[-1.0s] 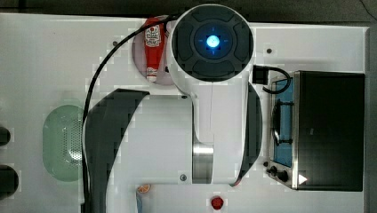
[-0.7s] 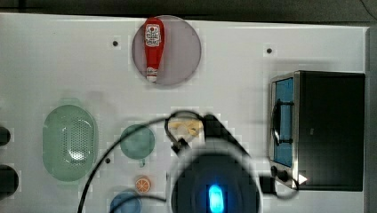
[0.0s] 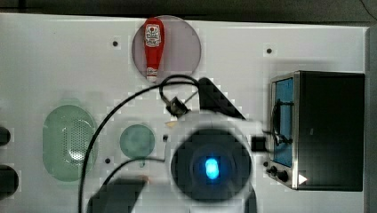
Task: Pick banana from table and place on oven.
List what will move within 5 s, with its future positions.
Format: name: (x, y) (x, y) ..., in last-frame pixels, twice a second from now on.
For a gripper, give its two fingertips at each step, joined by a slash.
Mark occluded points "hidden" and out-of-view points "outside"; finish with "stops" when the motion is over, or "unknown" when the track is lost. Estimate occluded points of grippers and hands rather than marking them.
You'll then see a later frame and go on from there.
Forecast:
peeled toy banana: (186, 129) (186, 129) (186, 129) hidden hidden hidden hidden (243, 112) (332, 125) hidden hidden
gripper: (209, 140)/(183, 110) (200, 137)/(182, 118) (198, 142)/(182, 124) (196, 136)/(181, 120) (186, 133)/(179, 126) (190, 130)/(183, 123) (194, 113)/(185, 103) (254, 118)/(245, 105) (336, 132)/(329, 122) (350, 147)/(335, 131) (345, 141)/(320, 119)

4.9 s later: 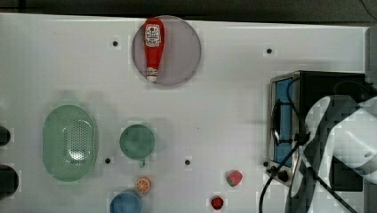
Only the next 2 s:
gripper: (348, 142)/(324, 121) (321, 138)/(294, 117) (263, 128)/(235, 93) (205, 145)/(179, 107) (205, 149)/(182, 111)

